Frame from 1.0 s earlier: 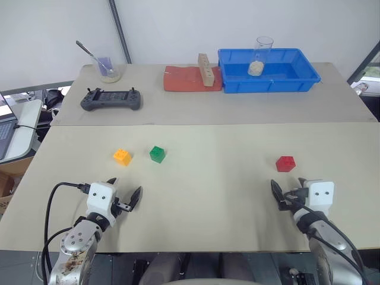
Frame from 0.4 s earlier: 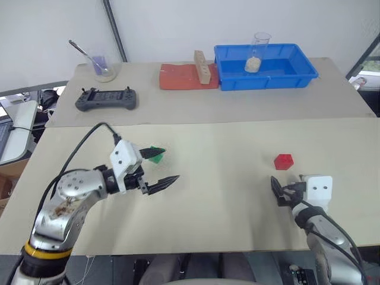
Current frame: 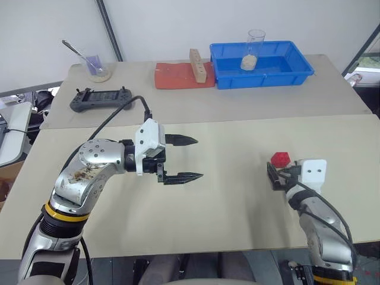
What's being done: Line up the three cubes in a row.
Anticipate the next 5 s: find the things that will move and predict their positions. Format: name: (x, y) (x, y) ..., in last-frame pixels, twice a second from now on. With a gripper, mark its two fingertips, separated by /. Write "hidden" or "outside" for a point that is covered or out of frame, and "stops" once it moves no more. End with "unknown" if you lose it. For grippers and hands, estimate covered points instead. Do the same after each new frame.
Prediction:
red cube: (280, 160) (279, 161) (236, 165) (239, 179) (239, 179) (240, 179) (245, 179) (244, 179) (242, 179) stops
green cube: hidden hidden hidden (147, 156) (148, 155) (150, 154) (154, 152) (161, 155) (198, 173) (217, 179) (217, 179)
yellow cube: hidden hidden (111, 160) (111, 160) (112, 159) (113, 159) (118, 156) (118, 156) (116, 157) stops
left gripper: (198, 141)/(204, 175) (198, 141)/(203, 175) (185, 159)/(189, 191) (180, 173)/(184, 207) (180, 174)/(185, 208) (146, 163)/(168, 178) (136, 153)/(157, 161) (154, 151)/(167, 159) (198, 169)/(202, 180) (218, 173)/(219, 186) (218, 172)/(221, 189)
right gripper: (268, 162)/(295, 161) (270, 160)/(287, 160) (233, 159)/(227, 172) (237, 172)/(235, 188) (236, 168)/(240, 191) (226, 136)/(226, 167) (208, 124)/(204, 154) (214, 130)/(210, 160) (236, 146)/(232, 174) (243, 154)/(237, 181) (244, 153)/(239, 179)

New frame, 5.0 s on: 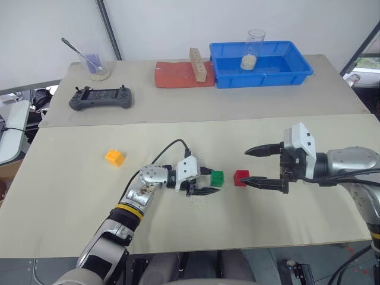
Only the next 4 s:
red cube: (241, 178) (233, 176) (240, 178) stops
green cube: (217, 179) (209, 178) (215, 178) stops
yellow cube: (115, 158) (105, 163) (113, 159) (119, 158) (126, 158) (147, 157) (181, 176) (189, 177) (192, 179)
left gripper: (218, 172)/(221, 189) (185, 172)/(191, 196) (116, 169)/(141, 180) (114, 163)/(136, 172) (125, 156)/(141, 165) (153, 150)/(160, 160) (190, 172)/(191, 184) (198, 173)/(199, 186) (201, 175)/(202, 187)
right gripper: (244, 153)/(239, 179) (237, 146)/(232, 174) (210, 134)/(207, 164) (206, 128)/(202, 159) (209, 131)/(205, 161) (218, 140)/(215, 169) (227, 146)/(223, 176) stops

